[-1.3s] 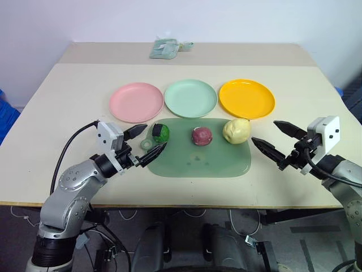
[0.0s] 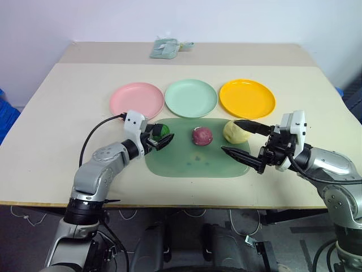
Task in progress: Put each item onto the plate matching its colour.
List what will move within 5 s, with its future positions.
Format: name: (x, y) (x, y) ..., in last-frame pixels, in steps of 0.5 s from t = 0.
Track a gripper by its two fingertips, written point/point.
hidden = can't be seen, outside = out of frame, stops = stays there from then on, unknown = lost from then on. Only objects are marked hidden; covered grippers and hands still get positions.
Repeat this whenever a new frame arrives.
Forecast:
green ball with black patch: (161, 133) (170, 98) (177, 94) (179, 102) (180, 103) (182, 103) (183, 103) (182, 103) (182, 103) (179, 103) (179, 103)
dark pink ball: (202, 136) (205, 136) (205, 136) (204, 136) (204, 136) (206, 136) (209, 134) (185, 123) (154, 109) (145, 105) (144, 105)
left gripper: (159, 125)/(174, 134) (170, 89)/(181, 96) (176, 81)/(193, 83) (166, 100)/(185, 108) (185, 120)/(198, 138) (198, 124)/(208, 143) (202, 126)/(211, 140) (177, 115)/(189, 123) (145, 101)/(163, 103) (145, 138)/(158, 157) (144, 137)/(158, 158)
right gripper: (234, 121)/(221, 147) (244, 115)/(227, 139) (243, 103)/(223, 124) (224, 105)/(206, 124) (229, 115)/(212, 135) (277, 144)/(253, 164) (289, 148)/(262, 168) (278, 135)/(253, 154) (265, 121)/(242, 138) (247, 116)/(227, 130) (239, 116)/(225, 126)

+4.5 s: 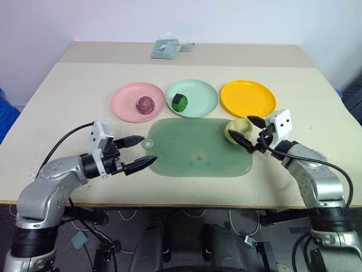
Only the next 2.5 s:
pale yellow bun: (238, 131) (235, 130) (237, 100) (244, 96) (249, 103) (250, 104)
left gripper: (145, 138)/(158, 157) (144, 137)/(158, 158) (142, 136)/(158, 156) (137, 137)/(155, 155) (131, 131)/(152, 148) (128, 129)/(150, 146)
right gripper: (247, 116)/(227, 130) (239, 116)/(225, 126) (241, 84)/(228, 94) (245, 81)/(229, 89) (253, 98)/(236, 111) (261, 124)/(244, 139)

